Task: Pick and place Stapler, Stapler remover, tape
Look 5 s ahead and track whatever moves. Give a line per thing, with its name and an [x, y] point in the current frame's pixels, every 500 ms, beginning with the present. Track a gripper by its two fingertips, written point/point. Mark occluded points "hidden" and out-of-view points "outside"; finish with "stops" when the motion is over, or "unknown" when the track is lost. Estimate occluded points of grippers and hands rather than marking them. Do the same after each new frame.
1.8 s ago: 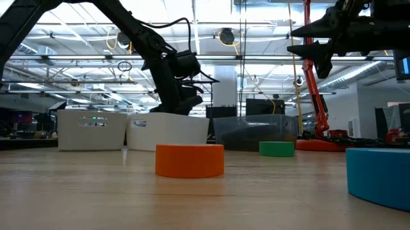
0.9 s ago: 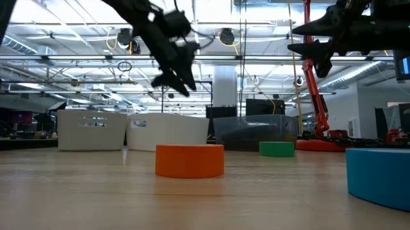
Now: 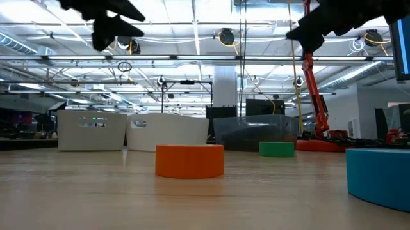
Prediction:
green tape roll: [277, 149] [277, 149] [277, 149] [277, 149] [277, 149] [280, 149] [274, 112] hidden hidden hidden hidden
robot's left gripper: [145, 33]/[147, 19] [122, 36]/[120, 21] [118, 36]/[116, 21] [118, 37]/[116, 22] [118, 37]/[116, 22] [119, 36]/[116, 21] [120, 32]/[118, 16] [133, 1]/outside outside outside outside
robot's right gripper: [298, 21]/[289, 34] [294, 77]/[283, 82] [298, 121]/[285, 121] [297, 145]/[285, 141] [294, 144]/[284, 140] [295, 160]/[285, 156] [291, 139]/[289, 139] [247, 6]/[245, 9] outside outside outside

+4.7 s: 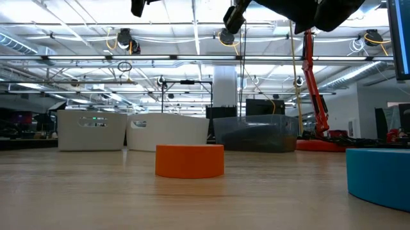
green tape roll: hidden hidden hidden [206, 1] [206, 1] [206, 0] [206, 0] [205, 1] [204, 4] [189, 32] [173, 60]
robot's left gripper: outside outside [192, 5]/outside [193, 17]/[199, 6] [196, 19]/[201, 8] [198, 15]/[203, 3] [199, 11]/outside [203, 2]/outside [199, 14]/[200, 11] [178, 36]/[179, 34] [163, 60]/[164, 59]
robot's right gripper: outside outside outside outside outside outside outside outside outside outside/[207, 16] [221, 17]/[215, 41]

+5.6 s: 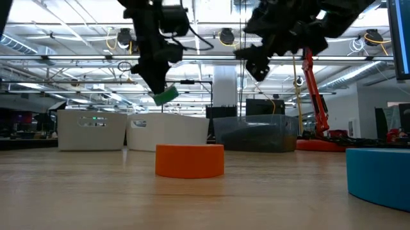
robot's left gripper: [161, 97]/[162, 97] [157, 121]/[159, 121] [156, 131]/[158, 131] [153, 134]/[155, 134] [151, 134]/[152, 134] [152, 134]/[153, 134] [149, 136]/[151, 136] [148, 137]/[154, 137] [162, 86]/[169, 82] [185, 32]/[189, 19] [182, 91]/[191, 78]
robot's right gripper: [242, 28]/[233, 50] [283, 20]/[272, 39] [301, 15]/[288, 34] [300, 33]/[288, 51] [293, 65]/[286, 78] [290, 83]/[287, 92] stops

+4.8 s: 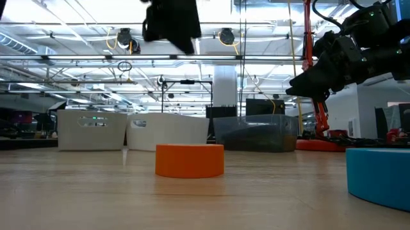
orange tape roll: [190, 161] [190, 161] [190, 161] [185, 158] [196, 101] [191, 46] [180, 75] [176, 104] hidden hidden hidden
robot's left gripper: [192, 52]/[198, 38] [172, 128]/[185, 120] [168, 149]/[181, 144] [159, 171]/[173, 169] [172, 138]/[176, 136] [189, 42]/[192, 40] [175, 78]/[177, 78] [173, 117]/[175, 118] [185, 126]/[186, 126] [186, 130]/[187, 131] [186, 130]/[189, 130]

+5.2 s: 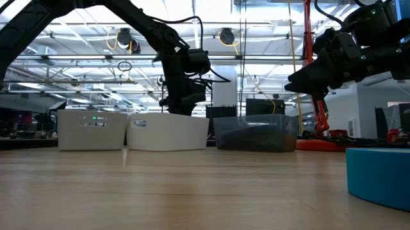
blue tape roll: [398, 179] [398, 179] [398, 179] [398, 179] [398, 179] [398, 179] [398, 179] [398, 179] [398, 179] [403, 176] [388, 139]
robot's left gripper: [186, 130]/[189, 130] [184, 127]/[191, 128] [177, 93]/[186, 90] [184, 27]/[193, 12] outside outside [132, 15]/outside [120, 19]/outside [119, 20]/outside [120, 20]/outside [121, 17]/outside
robot's right gripper: [288, 80]/[285, 89] [288, 80]/[285, 89] [287, 78]/[286, 90] [298, 35]/[288, 54] outside outside/[330, 16] [362, 41]/[328, 72] outside/[379, 137] [409, 139]/[376, 157] [406, 173]/[377, 183] [379, 164]/[375, 166]

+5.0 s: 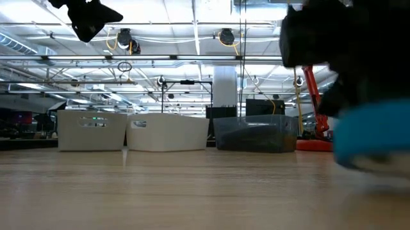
blue tape roll: [388, 139] [275, 59] [205, 10] [200, 8] [197, 4] [194, 0] [194, 0] [193, 0] [190, 9] [176, 44] [164, 73]
robot's left gripper: [121, 17]/outside outside outside [182, 1]/outside [187, 2]/outside outside outside outside outside [188, 45]/[190, 40] [160, 82]/[162, 81]
robot's right gripper: [379, 164]/[375, 166] [236, 41]/[237, 44] [207, 17]/[208, 18] [198, 12]/[198, 15] [194, 9]/[194, 12] [191, 3]/[191, 6] outside/[190, 2] outside/[190, 2] outside/[194, 8] [257, 17]/[255, 32] [300, 49]/[296, 59]

